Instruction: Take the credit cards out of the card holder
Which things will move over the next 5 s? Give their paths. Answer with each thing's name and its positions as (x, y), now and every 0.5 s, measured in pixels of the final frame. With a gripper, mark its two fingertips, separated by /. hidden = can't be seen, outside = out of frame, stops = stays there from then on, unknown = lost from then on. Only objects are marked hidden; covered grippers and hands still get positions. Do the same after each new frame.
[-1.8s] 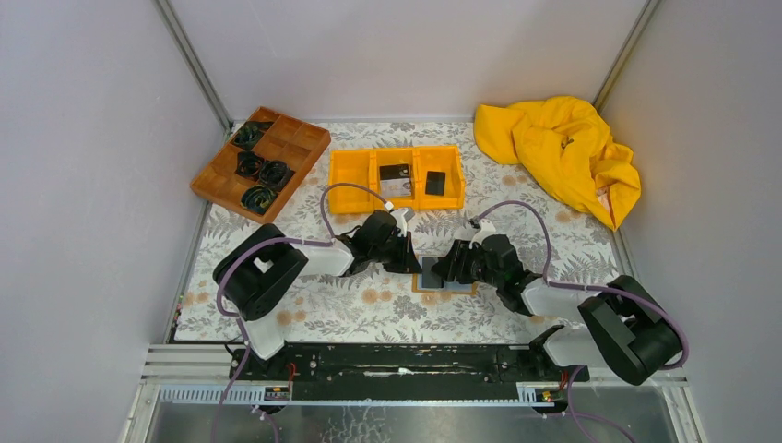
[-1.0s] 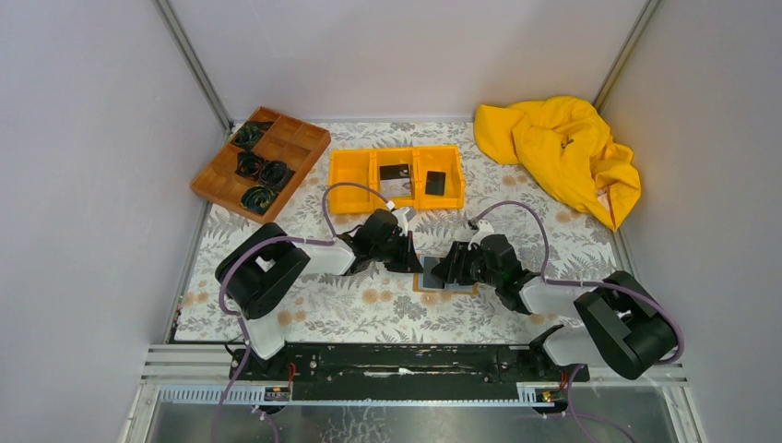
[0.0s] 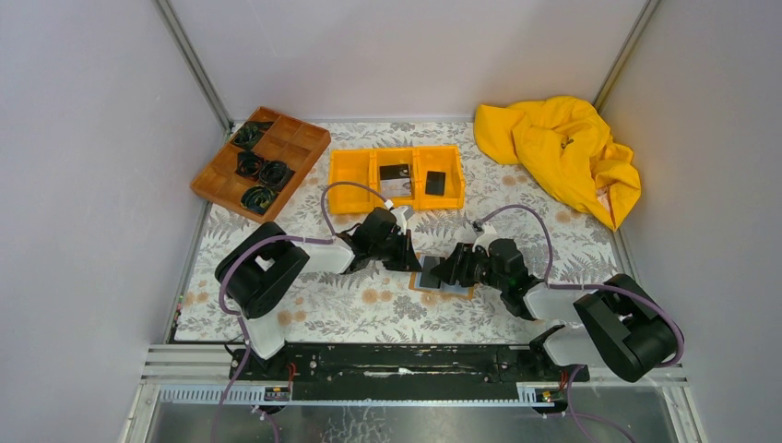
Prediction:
black credit card: (430, 272) (429, 272) (429, 273) (426, 273) (427, 273) (430, 272) (431, 272) (432, 271) (432, 271) (438, 268) (445, 264)

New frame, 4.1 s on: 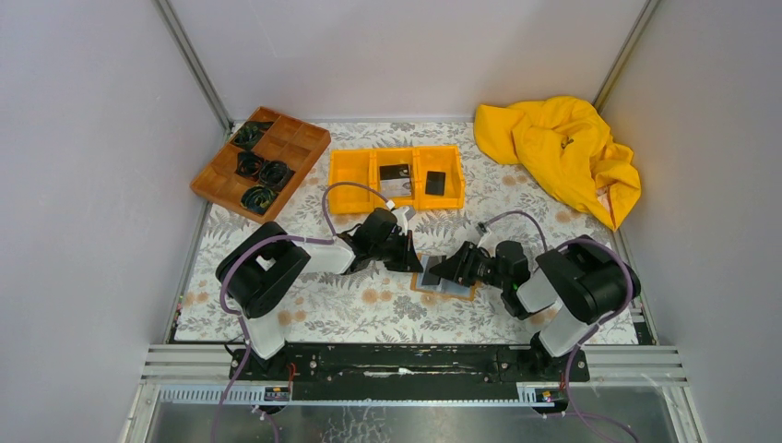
black credit card: (433, 270) (440, 267) (447, 263) (455, 257) (452, 244) (441, 191) (438, 156) (440, 161) (439, 171) (443, 178) (446, 180)
robot's left gripper: (423, 269)/(423, 269) (423, 269)/(423, 269) (423, 269)/(423, 269) (421, 269)/(421, 269) (413, 258)/(423, 261) stops
robot's right gripper: (430, 268)/(434, 270) (437, 263)/(441, 264) (444, 264)/(446, 264) (456, 257)/(456, 257) (453, 255)/(453, 255) (442, 177)/(442, 177) (435, 158)/(435, 158) (442, 165)/(442, 165) (439, 166)/(441, 167) (442, 167)/(451, 169) (461, 168)/(462, 168)

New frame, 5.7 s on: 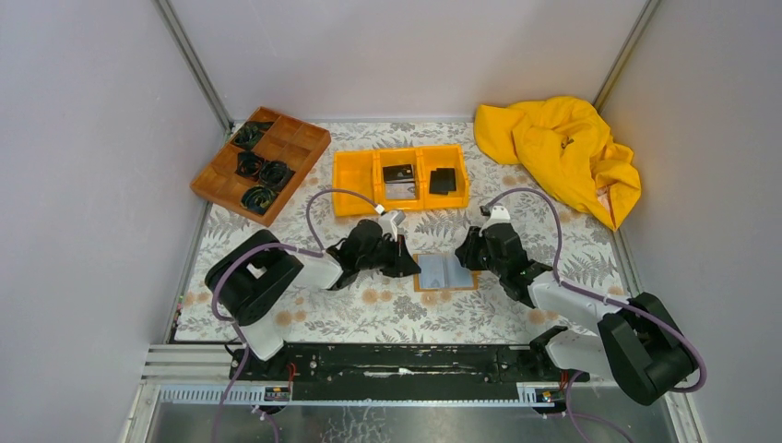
robot's left gripper: (420, 269)/(421, 269) (421, 267)/(422, 267) (423, 268)/(425, 268) (425, 269)/(428, 269) (432, 270)/(435, 270) (433, 270)/(437, 271) (454, 267)/(457, 269) (422, 264)/(429, 266) (413, 264)/(417, 265) (420, 268)/(420, 268) (420, 272)/(420, 272)
robot's right gripper: (457, 251)/(462, 251) (473, 253)/(473, 253) (471, 257)/(471, 257) (464, 259)/(464, 259) (460, 260)/(460, 260) (468, 253)/(468, 253) (476, 244)/(476, 244) (461, 252)/(462, 252) (440, 263)/(449, 262) stops

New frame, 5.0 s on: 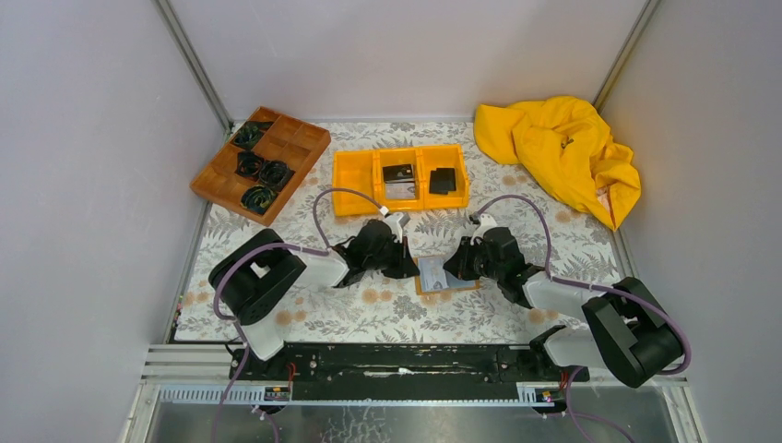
silver credit card: (435, 274) (436, 274) (437, 273) (439, 272) (440, 272) (442, 271) (446, 269) (449, 268) (452, 266) (457, 262) (462, 253)
robot's right gripper: (444, 265)/(445, 265) (441, 266)/(450, 265) (437, 266)/(446, 265) (434, 262)/(442, 261) (431, 267)/(436, 266) (432, 267)/(438, 267) (440, 260)/(445, 260) (447, 259)/(449, 259) (450, 257)/(450, 257) (461, 254)/(461, 254) (469, 248)/(469, 248)

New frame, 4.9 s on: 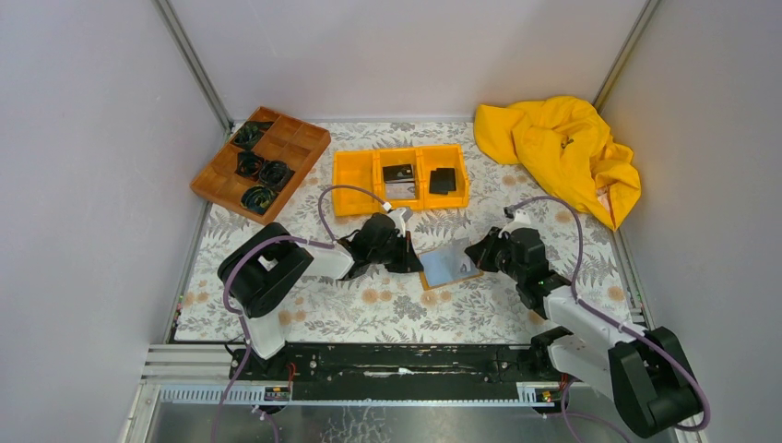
silver credit card: (463, 257) (456, 225) (447, 175) (441, 167) (444, 177) stops
robot's right gripper: (468, 249)/(468, 249) (462, 212)/(462, 212) (454, 152)/(454, 152) (445, 162)/(445, 162) (442, 169)/(455, 172) (456, 157)/(469, 159) (479, 252)/(479, 252) (475, 271)/(484, 273) (474, 265)/(483, 268) (471, 265)/(480, 267) (468, 260)/(480, 262)

